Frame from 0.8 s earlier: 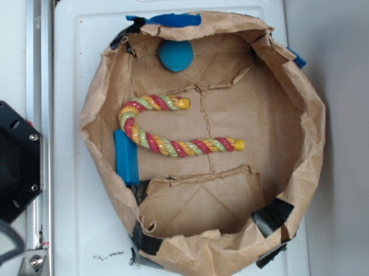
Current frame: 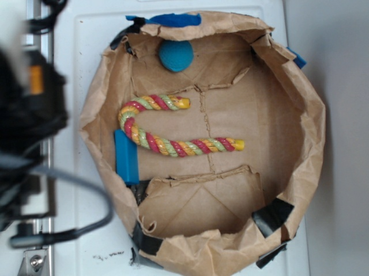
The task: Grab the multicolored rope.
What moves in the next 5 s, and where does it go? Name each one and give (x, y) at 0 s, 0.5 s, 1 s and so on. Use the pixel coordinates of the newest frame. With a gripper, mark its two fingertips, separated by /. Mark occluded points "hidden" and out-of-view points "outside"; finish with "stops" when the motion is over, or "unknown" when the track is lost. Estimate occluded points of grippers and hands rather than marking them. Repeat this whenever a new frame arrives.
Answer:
robot's right gripper: (47, 111)/(45, 201) (147, 116)/(147, 191) (203, 98)/(205, 171) (205, 97)/(208, 170) (217, 103)/(221, 158) (199, 103)/(205, 154) (204, 110)/(209, 162) (213, 140)/(211, 193) (206, 144)/(202, 196) (208, 142)/(204, 193) (203, 145)/(198, 194)

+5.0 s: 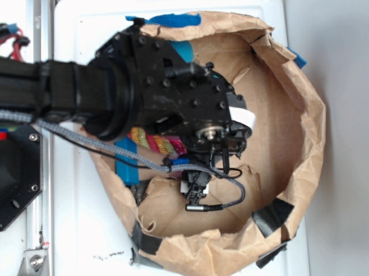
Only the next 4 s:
multicolored rope: (167, 130) (167, 130) (170, 131) (170, 130) (171, 130) (171, 129) (159, 125) (162, 119) (165, 114)
robot's right gripper: (203, 145)/(198, 194) (204, 144)/(199, 193) (211, 137)/(207, 185) (219, 143)/(215, 180) (222, 150)/(219, 172) (221, 150)/(219, 171) (208, 146)/(207, 168) (201, 143)/(201, 168) (201, 146)/(201, 173)

